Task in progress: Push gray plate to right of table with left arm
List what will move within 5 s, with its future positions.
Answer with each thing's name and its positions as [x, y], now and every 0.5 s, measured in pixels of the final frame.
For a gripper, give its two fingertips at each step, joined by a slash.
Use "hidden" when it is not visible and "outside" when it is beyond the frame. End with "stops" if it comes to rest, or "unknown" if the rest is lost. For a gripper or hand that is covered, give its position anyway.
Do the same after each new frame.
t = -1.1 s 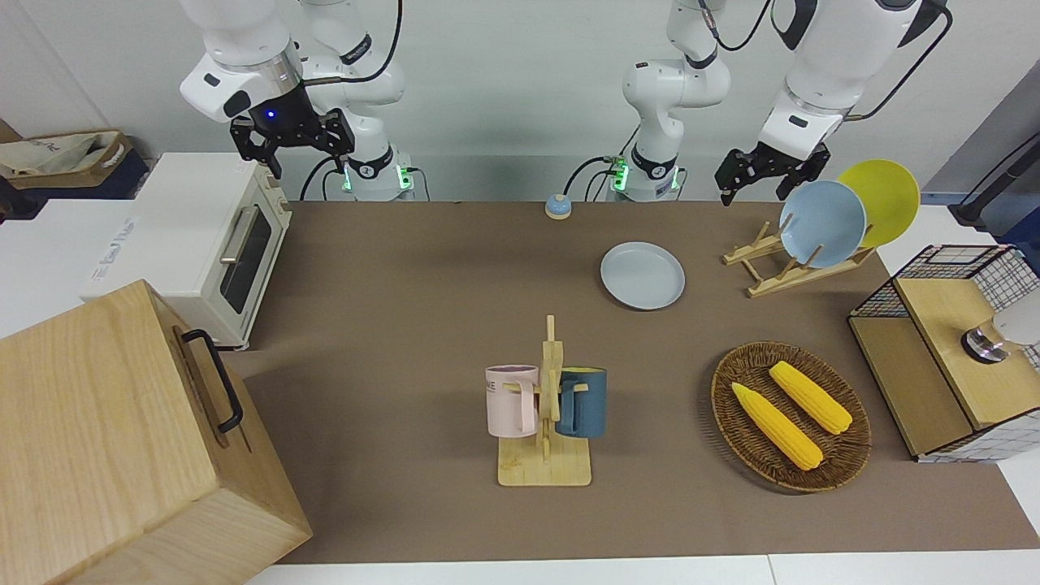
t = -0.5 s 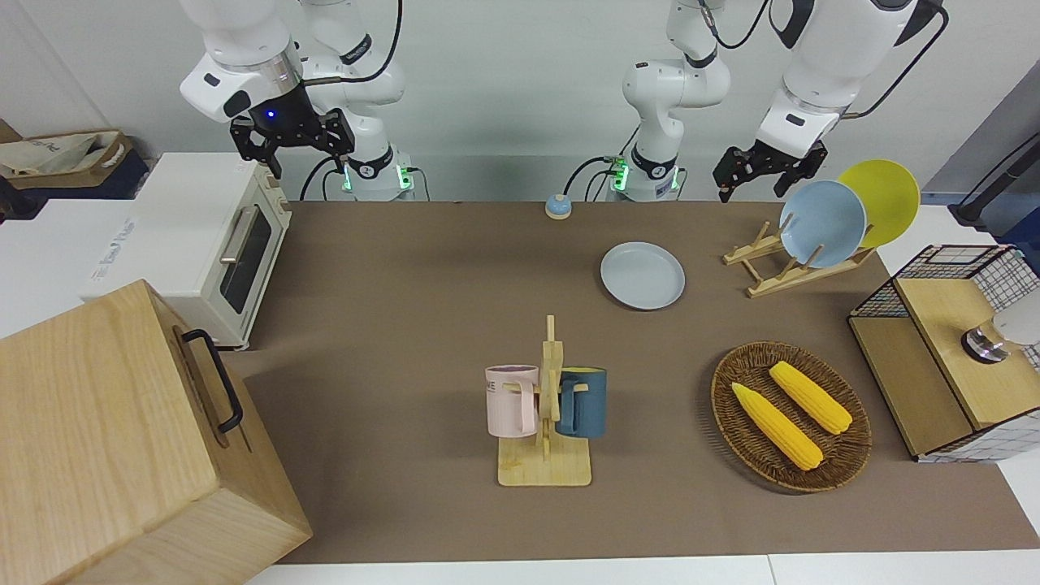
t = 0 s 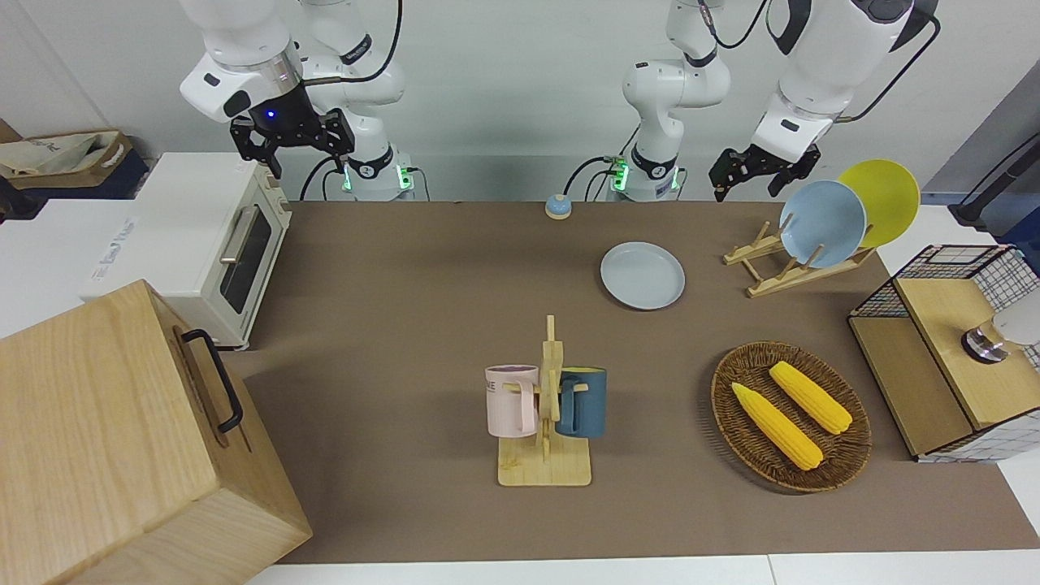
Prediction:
gray plate: [642, 275] [642, 275] [642, 275] [642, 275] [642, 275] [643, 275] [647, 276] [640, 276] [608, 276] [575, 276] [542, 274]
robot's left gripper: [720, 197]/[770, 192] [714, 208]/[760, 202] [692, 231]/[734, 226] [677, 256]/[715, 251] [671, 269]/[707, 264] [677, 275]/[692, 273] [684, 274]/[685, 274] [684, 274]/[684, 274] [662, 275]/[662, 275] [616, 270]/[617, 270] [575, 259]/[575, 258]

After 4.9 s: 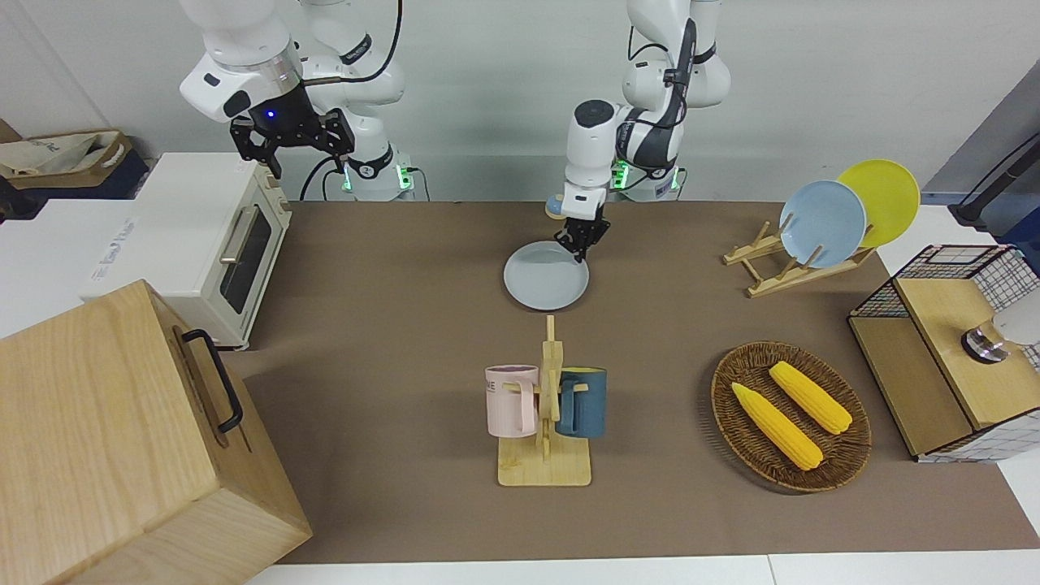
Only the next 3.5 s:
gray plate: [546, 275] [519, 268] [501, 270] stops
robot's left gripper: [580, 260]/[580, 260] [554, 253]/[554, 253] [535, 257]/[535, 256] [523, 261]/[538, 256] [514, 260]/[548, 250] [553, 254]/[593, 242] [625, 218]/[671, 210] [692, 191]/[739, 183]

